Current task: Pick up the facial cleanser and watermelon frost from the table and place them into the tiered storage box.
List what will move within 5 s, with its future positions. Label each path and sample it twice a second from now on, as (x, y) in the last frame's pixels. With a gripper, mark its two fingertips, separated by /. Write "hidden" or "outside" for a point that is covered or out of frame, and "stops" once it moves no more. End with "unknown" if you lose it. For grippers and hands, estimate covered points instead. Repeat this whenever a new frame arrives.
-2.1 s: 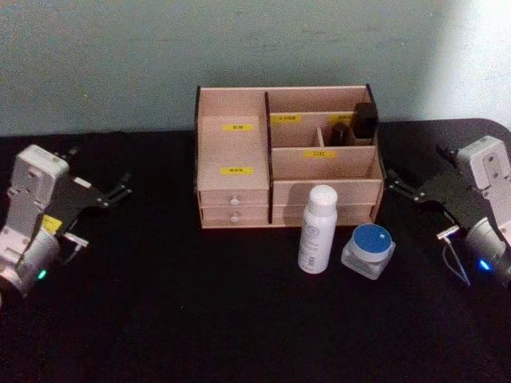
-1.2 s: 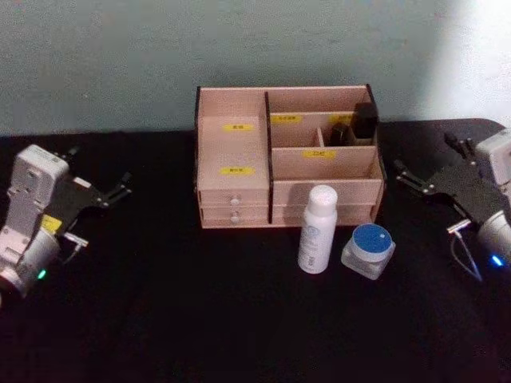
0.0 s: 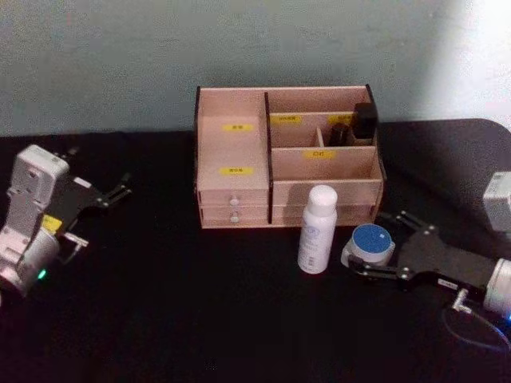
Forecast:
white cleanser bottle: (318, 230) (318, 230) (318, 230) (318, 230) (317, 230) (317, 231) (317, 186) (318, 129) (315, 105) (310, 102) (306, 107)
robot's right gripper: (351, 257)/(379, 216) (323, 248)/(347, 209) (306, 238)/(331, 202) (303, 236)/(329, 202) (305, 232)/(326, 204) (308, 228)/(323, 208) (307, 201)/(322, 179) (311, 120)/(330, 99) (305, 96)/(325, 78) (302, 94)/(322, 78) (294, 104)/(313, 89)

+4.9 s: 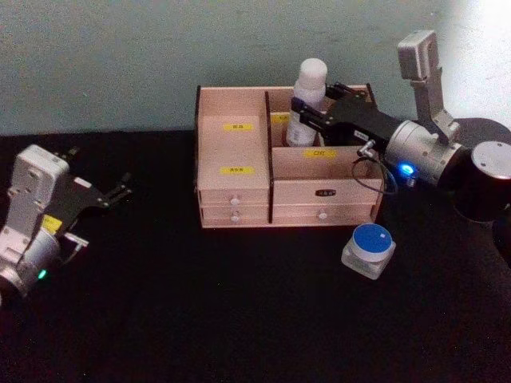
white cleanser bottle: (307, 104) (303, 121) stops
robot's right gripper: (296, 100)/(316, 85) (292, 119)/(311, 105) (293, 123)/(312, 108) (290, 125)/(316, 105) (290, 121)/(322, 96) (316, 114)/(351, 86) (363, 191)/(396, 160) (371, 245)/(402, 215) (363, 253)/(394, 224) (356, 256)/(387, 226) (355, 255)/(385, 226)

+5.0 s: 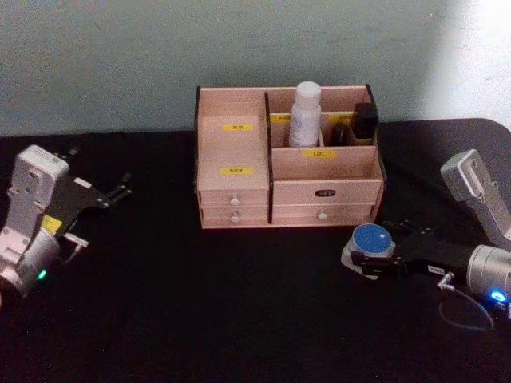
clear jar with blue lid: (368, 251) (366, 252) (365, 253) (354, 244) (313, 197) (271, 161) (244, 148) (227, 140) (230, 141) stops
robot's right gripper: (355, 255)/(385, 226) (357, 253)/(383, 227) (359, 250)/(380, 229) (350, 241)/(370, 219) (309, 195)/(327, 169) (266, 161)/(284, 134) (235, 144)/(254, 120) (219, 137)/(238, 114) (222, 137)/(241, 116) (224, 138)/(244, 117) (221, 140)/(246, 116)

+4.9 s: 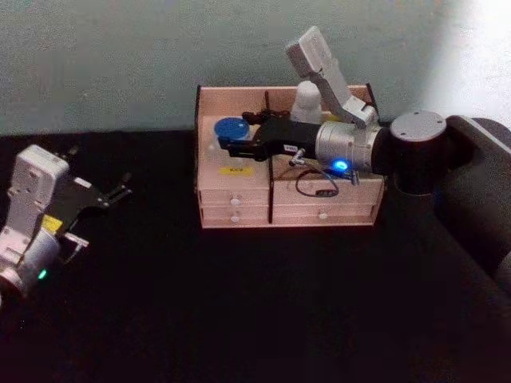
robot's right gripper: (222, 139)/(245, 116) (220, 143)/(248, 114) (225, 133)/(255, 101) (262, 167)/(290, 133) (376, 152)/(419, 126) (442, 165)/(493, 151) (439, 181)/(490, 168) stops

